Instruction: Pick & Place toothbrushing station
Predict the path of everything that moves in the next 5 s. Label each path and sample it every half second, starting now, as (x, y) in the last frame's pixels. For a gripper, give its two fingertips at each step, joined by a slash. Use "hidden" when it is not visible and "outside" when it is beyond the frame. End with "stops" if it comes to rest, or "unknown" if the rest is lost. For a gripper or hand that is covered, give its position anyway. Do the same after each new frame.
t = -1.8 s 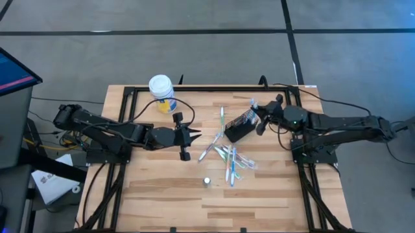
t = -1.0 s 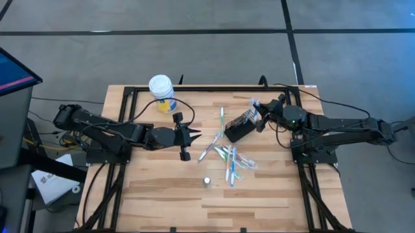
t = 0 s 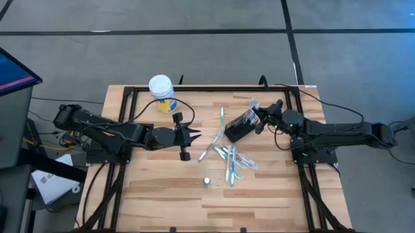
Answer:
robot's left gripper: (200, 131)/(201, 134) (200, 131)/(201, 134) (200, 131)/(201, 134) (200, 131)/(201, 134) (200, 131)/(201, 134) (200, 131)/(201, 134) (200, 131)/(201, 134) (204, 133)/(205, 135) (202, 142)/(202, 146) (199, 148)/(201, 154) (199, 149)/(201, 155)
robot's right gripper: (253, 108)/(253, 108) (251, 111)/(251, 110) (249, 111)/(250, 110) (248, 112)/(250, 111) (249, 111)/(250, 110) (249, 112)/(252, 108) (255, 108)/(259, 104) (253, 120)/(255, 115) (246, 124)/(248, 119) stops

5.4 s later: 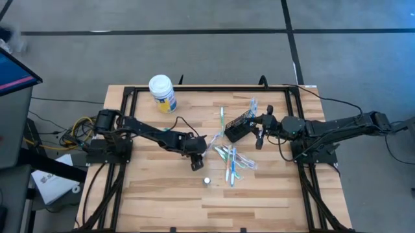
wrapped purple toothbrush: (209, 147) (213, 146) (212, 145) (215, 137) (220, 132) (225, 128) (229, 125) (232, 130) stops
wrapped green toothbrush: (222, 122) (222, 126) (219, 133) stops
robot's left gripper: (200, 150)/(202, 157) (200, 152)/(200, 153) (198, 149)/(198, 150) (199, 143)/(199, 143) (208, 136)/(209, 137) (214, 135)/(214, 136) (216, 132)/(216, 132) (220, 135)/(221, 136) stops
robot's right gripper: (243, 124)/(245, 119) (243, 124)/(245, 119) (243, 124)/(245, 119) (243, 125)/(245, 120) (243, 124)/(245, 119) (242, 125)/(244, 120) (242, 127)/(243, 122) (238, 128)/(239, 122) (234, 129)/(235, 123) stops

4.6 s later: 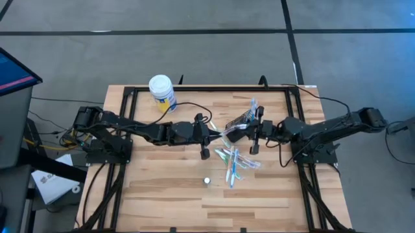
wrapped purple toothbrush: (231, 131) (231, 130) (233, 129) (243, 123) (251, 117) (254, 114) (254, 112) (251, 112) (250, 112) (249, 114) (248, 116)
robot's right gripper: (235, 126)/(235, 125) (235, 126)/(235, 126) (238, 124)/(238, 124) (249, 116)/(249, 116) (256, 111)/(256, 111) (260, 106)/(260, 106) (257, 105)/(257, 105) (256, 102)/(256, 102) (253, 102)/(253, 102) (251, 105)/(251, 105) (250, 107)/(250, 107)

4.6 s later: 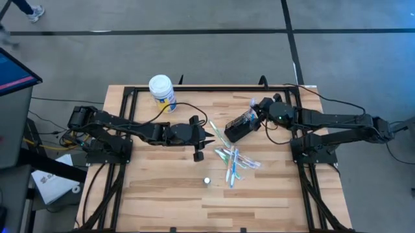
robot's left gripper: (214, 136)/(214, 140) (214, 136)/(214, 140) (214, 136)/(214, 140) (214, 136)/(214, 140) (214, 136)/(214, 140) (213, 137)/(213, 140) (212, 130)/(211, 133) (214, 127)/(214, 129) (214, 135)/(213, 139) (217, 131)/(214, 137) (216, 126)/(213, 133)
robot's right gripper: (251, 105)/(251, 105) (250, 107)/(250, 107) (249, 109)/(250, 108) (249, 110)/(250, 108) (247, 111)/(250, 108) (245, 110)/(249, 105) (242, 124)/(244, 118) (241, 126)/(243, 120) stops

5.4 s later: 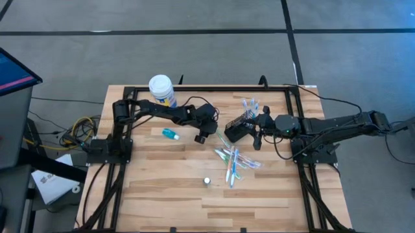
wrapped green toothbrush: (219, 134) (219, 135) (222, 136) (220, 139) (216, 140) (213, 132) (215, 126) (217, 120) (217, 119) (222, 121) (230, 121)
robot's left gripper: (215, 127)/(213, 133) (214, 128)/(213, 132) (214, 132)/(214, 133) (209, 135)/(209, 135) (204, 135)/(204, 135) (202, 129)/(202, 129) (206, 124)/(206, 124) (209, 121)/(209, 121) (211, 122)/(211, 123) (218, 124)/(218, 124) (225, 124)/(225, 124)
robot's right gripper: (241, 128)/(243, 122) (241, 128)/(243, 122) (240, 128)/(242, 122) (238, 129)/(240, 123) (237, 129)/(239, 123) (237, 128)/(239, 122) (235, 126)/(237, 120) (235, 122)/(237, 115) (236, 122)/(238, 115) (236, 125)/(237, 118) (236, 127)/(237, 120)

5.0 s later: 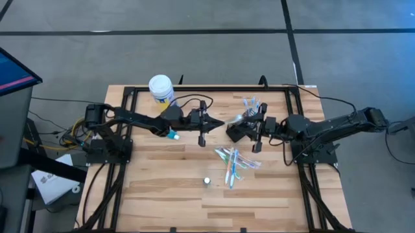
wrapped green toothbrush: (230, 121) (233, 122) (233, 122) (231, 122) (234, 122) (244, 116) (250, 113) (255, 111) (254, 112) (254, 113) (251, 114)
robot's left gripper: (225, 124)/(225, 124) (229, 125)/(229, 125) (229, 124)/(229, 124) (229, 124)/(229, 124) (229, 123)/(229, 124) (222, 123)/(222, 126) (220, 131)/(219, 135) stops
robot's right gripper: (236, 127)/(237, 120) (236, 129)/(237, 122) (236, 124)/(237, 121) (231, 122)/(231, 121) (233, 121)/(233, 121) (241, 114)/(241, 113) (249, 105)/(250, 105) (257, 104)/(257, 104) (258, 104)/(258, 104) (255, 107)/(255, 107) (252, 108)/(252, 108)

